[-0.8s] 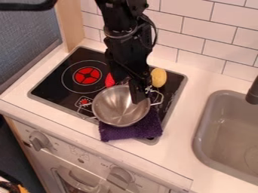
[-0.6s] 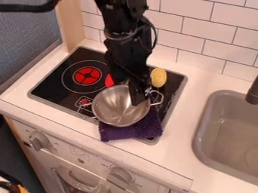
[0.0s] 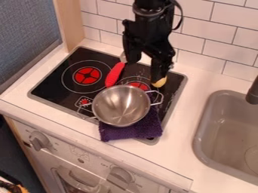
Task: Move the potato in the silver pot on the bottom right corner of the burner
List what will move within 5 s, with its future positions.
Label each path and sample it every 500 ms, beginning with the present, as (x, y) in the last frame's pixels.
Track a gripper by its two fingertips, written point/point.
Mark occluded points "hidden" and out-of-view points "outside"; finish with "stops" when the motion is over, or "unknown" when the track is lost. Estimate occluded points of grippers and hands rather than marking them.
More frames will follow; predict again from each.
yellow potato: (158, 77) (158, 77) (158, 77) (158, 77) (155, 78) (153, 71) (152, 61) (148, 57) (135, 79) (121, 100) (119, 107)
black robot gripper: (132, 63)/(156, 82) (138, 62)/(166, 76) (140, 68)/(167, 81) (142, 75)/(168, 85) (143, 81)/(163, 89) (142, 77)/(160, 85) (140, 67)/(159, 76) (135, 62)/(156, 73) (122, 83)/(143, 94) (109, 105)/(129, 115) (106, 102)/(128, 115)

